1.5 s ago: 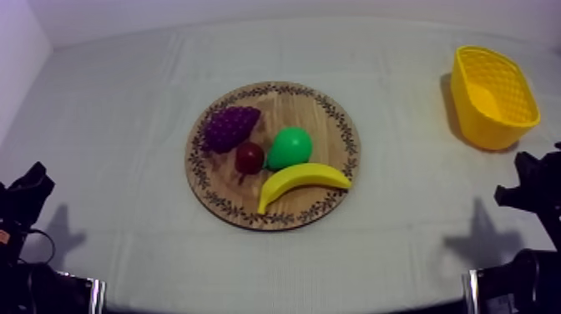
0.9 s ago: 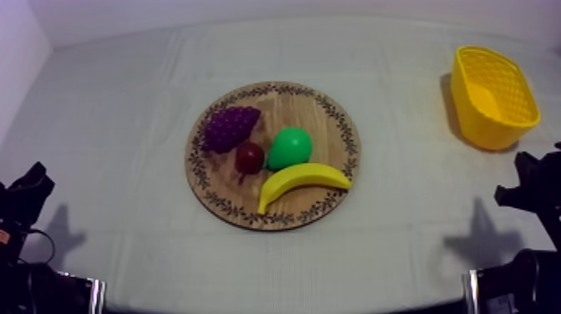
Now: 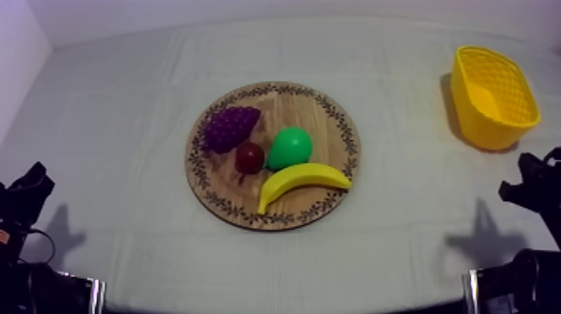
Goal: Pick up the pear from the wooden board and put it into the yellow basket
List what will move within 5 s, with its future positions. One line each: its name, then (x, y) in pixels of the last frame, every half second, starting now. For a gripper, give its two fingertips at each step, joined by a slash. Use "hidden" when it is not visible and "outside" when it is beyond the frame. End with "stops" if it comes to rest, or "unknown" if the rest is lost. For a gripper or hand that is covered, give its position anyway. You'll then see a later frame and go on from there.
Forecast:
robot's right gripper: (524, 161)/(524, 161) (543, 90)/(543, 90) outside (431, 10)/(431, 9) (395, 37)/(395, 37) (375, 81)/(375, 77) (362, 114)/(361, 101) (348, 135)/(344, 98) (336, 145)/(333, 98) (319, 156)/(313, 106) (303, 156)/(298, 109)

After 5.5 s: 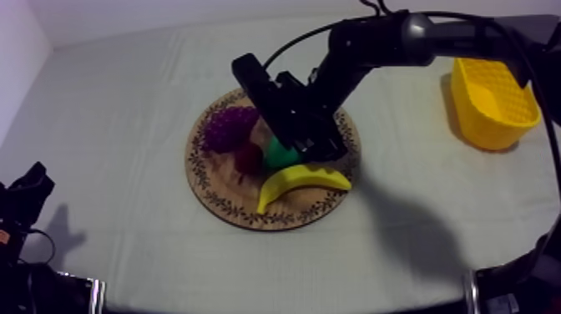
green pear: (287, 148) (283, 144) (280, 148) (285, 107) hidden hidden (520, 25) (506, 54) (502, 76) (502, 87) (501, 89)
robot's right gripper: (304, 163)/(299, 119) (296, 157)/(293, 118) (292, 165)/(288, 131) (296, 122)/(299, 90) (339, 1)/outside outside (505, 29)/(532, 34) (487, 57)/(516, 64) (481, 74)/(510, 83) (484, 85)/(512, 94) (482, 87)/(511, 96)

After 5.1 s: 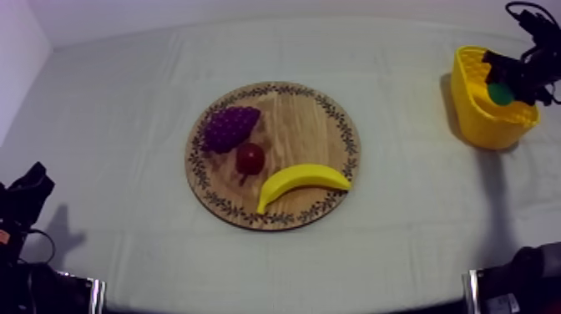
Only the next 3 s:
green pear: (501, 89) (489, 102) (487, 101) (494, 104) (498, 106) stops
robot's right gripper: (481, 87)/(512, 96) (482, 88)/(516, 98) (491, 84)/(512, 90) (505, 87)/(506, 88) (510, 130)/(511, 130) (523, 142)/(526, 141) (506, 169)/(519, 167)

